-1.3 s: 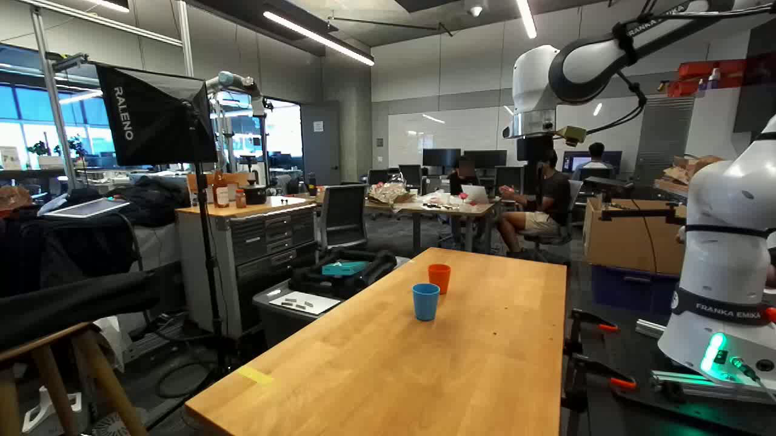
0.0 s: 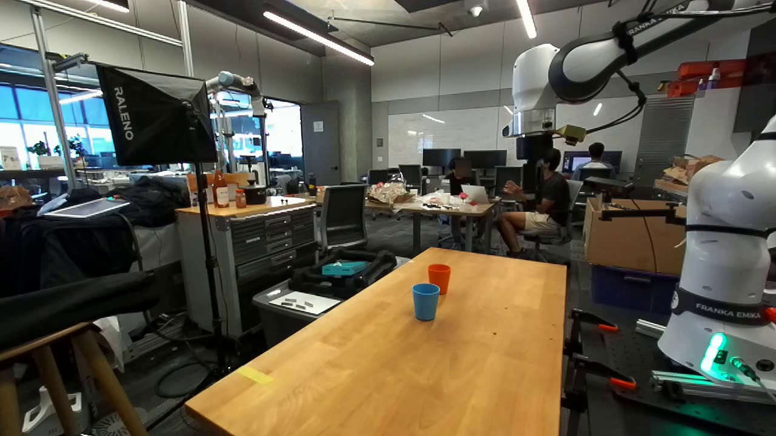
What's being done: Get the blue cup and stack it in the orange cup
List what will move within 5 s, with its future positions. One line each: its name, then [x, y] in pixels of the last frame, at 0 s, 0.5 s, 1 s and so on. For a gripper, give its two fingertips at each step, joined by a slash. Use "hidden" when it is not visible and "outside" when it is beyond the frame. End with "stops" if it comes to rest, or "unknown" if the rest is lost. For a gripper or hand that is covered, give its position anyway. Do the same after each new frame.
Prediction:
blue cup: [426, 302] [426, 302] [426, 302] [426, 302] [426, 302] [424, 302] [419, 298] [422, 283] [421, 251] [426, 236] [436, 238]
gripper: [536, 204]/[532, 210] [536, 205]/[532, 210] [504, 227]/[503, 240] [460, 250]/[457, 269] [428, 272]/[421, 291] [415, 296]/[408, 317] [411, 304]/[407, 312] [414, 284]/[413, 286] [413, 252]/[412, 253] [417, 236]/[416, 237] [429, 239]/[429, 239]

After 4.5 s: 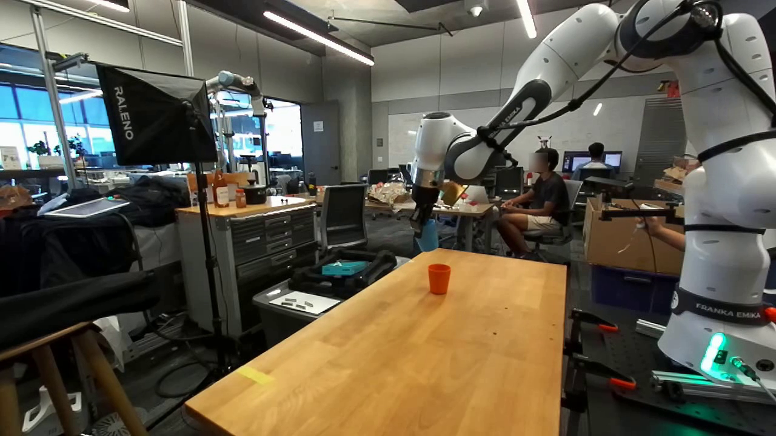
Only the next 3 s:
blue cup: [427, 235] [437, 239] [442, 247] [440, 262] [439, 272] stops
gripper: [418, 236]/[417, 237] [430, 239]/[429, 240] [434, 246]/[433, 247] [431, 256]/[430, 257] [430, 258]/[425, 263] [433, 251]/[422, 262] [445, 226]/[438, 236]

